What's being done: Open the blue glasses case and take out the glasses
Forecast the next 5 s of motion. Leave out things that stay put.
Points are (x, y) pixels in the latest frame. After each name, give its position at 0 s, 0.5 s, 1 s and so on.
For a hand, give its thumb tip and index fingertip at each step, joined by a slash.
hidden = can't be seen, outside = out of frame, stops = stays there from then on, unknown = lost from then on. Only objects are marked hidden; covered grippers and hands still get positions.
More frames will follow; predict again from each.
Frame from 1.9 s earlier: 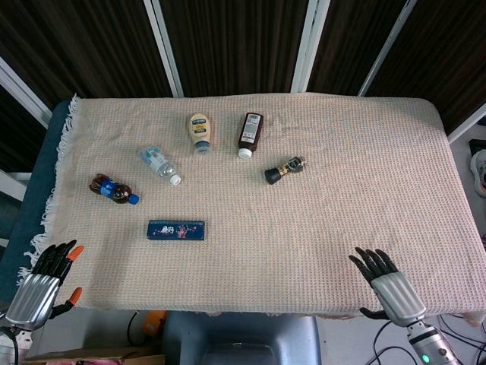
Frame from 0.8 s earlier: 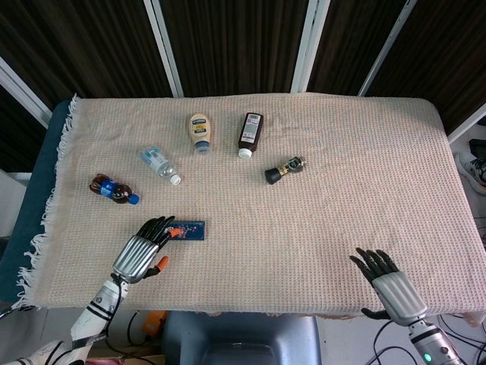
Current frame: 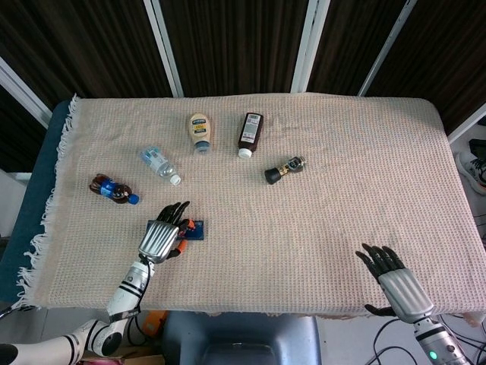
blue glasses case: (176, 230) (176, 230) (177, 229) (179, 227) (181, 221) (182, 219) (178, 220) (170, 233) (165, 258) (170, 273) (174, 277)
wire-rimmed glasses: hidden hidden hidden (177, 229) (177, 229) (177, 229) (175, 231) (172, 241) (173, 262) (182, 273) (187, 275)
left robot hand: (185, 240)/(193, 225) (186, 239)/(194, 226) (188, 237)/(195, 225) (191, 222)/(195, 214) (192, 211)/(198, 196) (169, 225)/(176, 211) (150, 239)/(159, 228) (150, 254)/(160, 246) (160, 281)/(172, 272) (175, 278)/(190, 269) (192, 256)/(207, 251)

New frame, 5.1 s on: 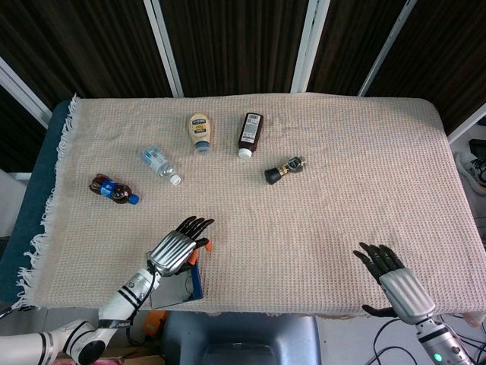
blue glasses case: (174, 277) (174, 277) (169, 276) (160, 279) (159, 285) stops
wire-rimmed glasses: (187, 275) (187, 275) (182, 271) (171, 267) (163, 270) stops
left robot hand: (196, 251)/(210, 248) (198, 241)/(206, 242) (184, 238)/(189, 240) (156, 238)/(161, 239) (134, 251)/(139, 250) (147, 248)/(158, 233) (157, 269)/(170, 248) (155, 267)/(165, 251) stops
right robot hand: (362, 306)/(353, 251) (364, 303)/(358, 248) (365, 303)/(358, 248) (369, 300)/(365, 243) (369, 300)/(365, 243) (367, 300)/(362, 245) stops

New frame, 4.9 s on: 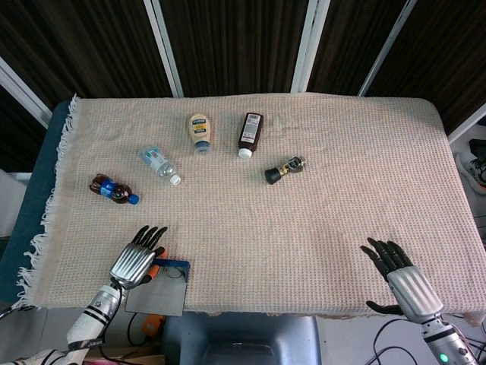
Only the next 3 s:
blue glasses case: (158, 286) (157, 280) (158, 265) (156, 247) (153, 236) (154, 233) (146, 221)
wire-rimmed glasses: (163, 271) (163, 266) (163, 251) (160, 234) (156, 226) (159, 258) (159, 257)
left robot hand: (157, 266)/(166, 255) (158, 261)/(165, 250) (159, 246)/(164, 236) (155, 229)/(158, 220) (150, 220)/(153, 211) (147, 217)/(150, 208) (140, 204)/(142, 195)

